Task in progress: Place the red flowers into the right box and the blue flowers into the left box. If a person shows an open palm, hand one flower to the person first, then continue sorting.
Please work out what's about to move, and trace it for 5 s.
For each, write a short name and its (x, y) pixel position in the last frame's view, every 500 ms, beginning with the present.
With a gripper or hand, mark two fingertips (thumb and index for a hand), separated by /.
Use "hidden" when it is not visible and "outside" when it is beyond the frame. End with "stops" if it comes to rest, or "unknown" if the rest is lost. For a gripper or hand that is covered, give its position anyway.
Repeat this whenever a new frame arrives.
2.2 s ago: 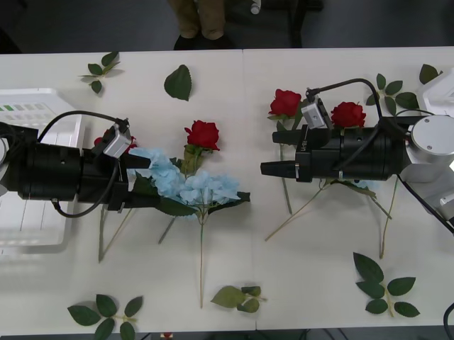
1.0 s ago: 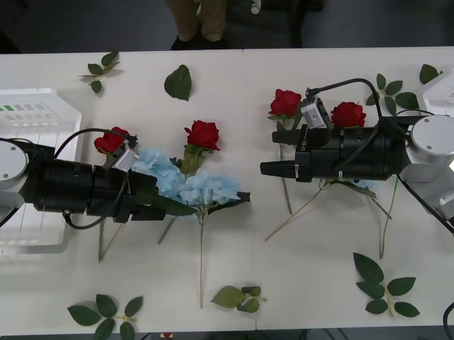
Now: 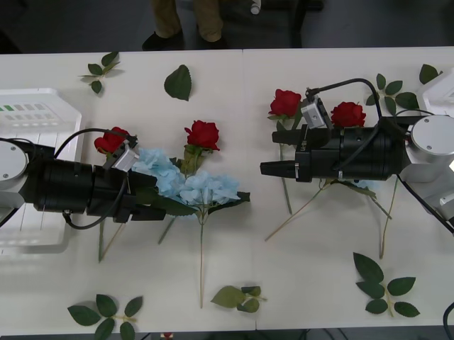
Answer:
red rose: (109, 183) (109, 183) (109, 183) (109, 183) (109, 183) (109, 183) (109, 183) (110, 183) (110, 180) (108, 173) (130, 140)
blue hydrangea: (399, 171) (399, 171) (399, 171) (399, 171) (399, 171) (399, 171) (399, 171) (398, 170) (391, 161) (379, 117) (374, 97)
robot's left gripper: (164, 212)/(157, 184) (164, 212)/(157, 184) (167, 209)/(163, 185) (122, 176)/(91, 194) (67, 168)/(27, 187) (112, 168)/(75, 182) (128, 171)/(93, 184) (123, 174)/(98, 182) (109, 177)/(109, 177) (111, 176)/(111, 176) (94, 124)/(94, 124)
robot's right gripper: (261, 165)/(271, 138) (261, 165)/(271, 138) (263, 158)/(272, 132) (361, 114)/(373, 121) (416, 193)/(450, 188) (371, 191)/(408, 188) (391, 185)/(431, 183) (383, 178)/(411, 176) (390, 177)/(390, 177) (374, 130)/(374, 130) (302, 76)/(302, 76)

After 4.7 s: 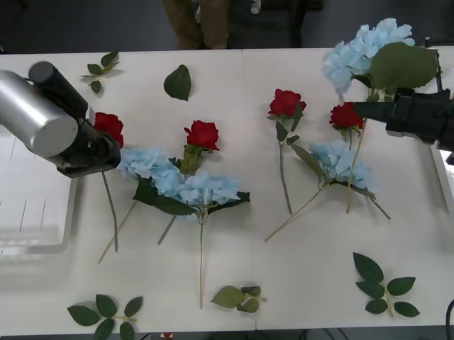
red rose: (106, 170) (145, 120) (184, 71) (232, 72) (243, 72) (244, 71) stops
blue hydrangea: (373, 91) (375, 101) (377, 112) (374, 131) (384, 146) (397, 160) stops
robot's left gripper: (106, 167)/(106, 167) (120, 75)/(120, 75) (188, 66)/(188, 66) (249, 73)/(249, 73) (253, 72)/(253, 72) stops
robot's right gripper: (354, 107)/(354, 107) (284, 72)/(284, 72) (374, 126)/(375, 126) (379, 144)/(379, 144) (356, 152)/(370, 153) (400, 142)/(410, 143) (350, 163)/(350, 153) (285, 160)/(289, 137) (245, 163)/(254, 142) (235, 149)/(237, 145) (237, 145)/(237, 145)

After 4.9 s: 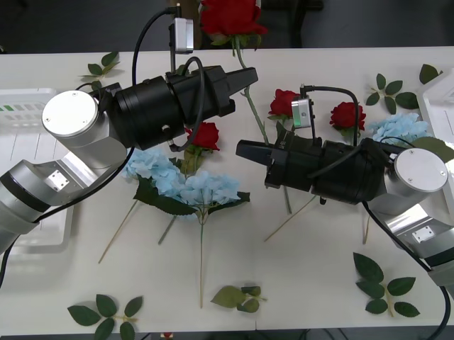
red rose: (243, 71) (260, 66) (382, 75) (449, 78) hidden hidden hidden hidden hidden hidden hidden
blue hydrangea: (397, 160) (397, 160) (397, 160) (397, 160) (397, 160) (397, 160) (397, 160) (396, 160) (392, 159) (388, 158) (382, 152)
blue hydrangea: (145, 191) (145, 191) (145, 191) (145, 191) (145, 191) (145, 191) (145, 191) (145, 191) (141, 192) (138, 193) (133, 193)
robot's left gripper: (254, 72)/(254, 72) (265, 72)/(245, 72) (262, 73)/(240, 73) (263, 75)/(241, 75) (184, 134)/(166, 128) (84, 169)/(50, 151) (89, 196)/(47, 181) (131, 203)/(90, 199) (144, 206)/(106, 200) (135, 204)/(121, 201) (128, 203)/(128, 203)
robot's right gripper: (237, 145)/(237, 145) (255, 135)/(256, 135) (383, 135)/(384, 135) outside outside outside (446, 158)/outside (399, 188)/(424, 185) (375, 184)/(399, 185) (371, 167)/(386, 168) (375, 161)/(375, 161)

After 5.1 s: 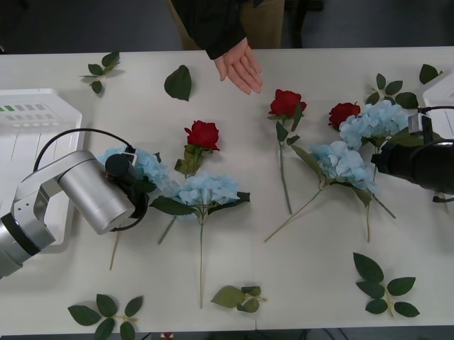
blue hydrangea: (380, 150) (413, 96) (367, 44) (296, 30) (253, 20) (253, 20) (251, 17) (243, 13) hidden hidden hidden
blue hydrangea: (132, 193) (132, 191) (132, 189) (132, 189) (132, 188) (132, 188) (132, 188) (128, 184) (106, 164) (89, 147) hidden
hand on the left: (222, 80)/(249, 93) (219, 82)/(238, 100) (215, 84)/(242, 98) (210, 89)/(237, 103) (217, 87)/(238, 100) (252, 67)/(250, 85) (248, 60)/(256, 78) (240, 46)/(248, 62) outside outside outside
robot's left gripper: (128, 203)/(128, 203) (130, 201)/(130, 201) (130, 200)/(130, 200) (130, 199)/(130, 199) (131, 199)/(130, 199) (131, 198)/(131, 198) (131, 198)/(131, 198) (131, 197)/(131, 197) (124, 200)/(124, 200) (67, 159)/(67, 159) outside
robot's right gripper: (374, 159)/(374, 159) (406, 110)/(406, 110) (358, 65)/(359, 65) (276, 21)/(276, 21) (254, 5)/(254, 5) (254, 5)/(254, 5) (248, 3)/(261, 6) (247, 28)/(289, 37) (361, 114)/(395, 120) (373, 135)/(405, 138) (351, 138)/(383, 135)

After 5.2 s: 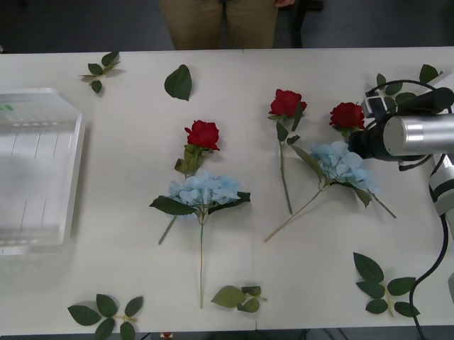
red rose: (356, 153) (359, 153) (362, 144) (423, 96) hidden hidden hidden (285, 49) (275, 44) (264, 39) hidden
hand on the right: (278, 1)/(275, 6) (278, 1)/(275, 6) (278, 2)/(276, 6) (304, 39)/(287, 64) (310, 62)/(285, 93) (303, 71)/(276, 101) (296, 74)/(269, 104) (288, 76)/(263, 106) (282, 75)/(261, 104) (275, 74)/(260, 101) outside
robot's left gripper: outside outside (31, 139)/outside (138, 156)/(114, 135) (178, 169)/(156, 146) (183, 180)/(155, 163) (200, 172)/(168, 161) (197, 178)/(166, 163) stops
robot's right gripper: (345, 147)/(376, 142) (349, 144)/(358, 142) (350, 137)/(350, 137) (414, 110)/(414, 110) outside outside (376, 60)/(376, 60) (271, 26)/(272, 26) (255, 14)/(256, 14) (255, 15)/(257, 16) (231, 11)/(279, 18)

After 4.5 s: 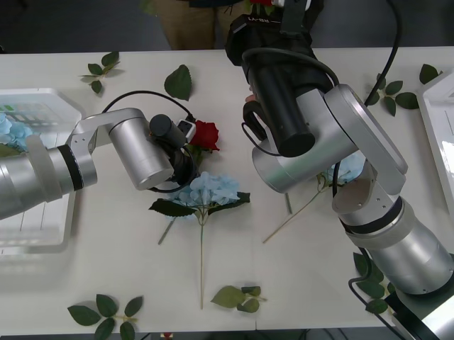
red rose: (192, 171) (188, 168) (184, 166) (182, 157) (181, 145) (180, 134) (179, 129) stops
blue hydrangea: (327, 182) (327, 182) (327, 182) (327, 182) (327, 182) (327, 182) (327, 182) (329, 182) (329, 180) (319, 157) (308, 101)
hand on the left: outside outside outside outside outside outside outside outside (157, 5)/(152, 7) (159, 6)/(154, 8) (166, 19)/(166, 24)
robot's left gripper: (196, 176)/(165, 162) (196, 176)/(165, 162) (184, 170)/(177, 167) (174, 166)/(173, 165) (140, 118)/(139, 117) (176, 69)/(175, 68) (181, 119)/(172, 117) (125, 147)/(90, 145) (159, 133)/(123, 135) (184, 138)/(150, 140) (191, 135)/(157, 135)
robot's right gripper: (255, 15)/(257, 16) (231, 11)/(279, 18) (240, 44)/(283, 56) (356, 104)/(392, 102) (371, 184)/(403, 174) (348, 198)/(376, 220) (308, 189)/(335, 212) (303, 173)/(331, 194) (320, 183)/(324, 186) (307, 164)/(308, 164) (295, 102)/(296, 103)

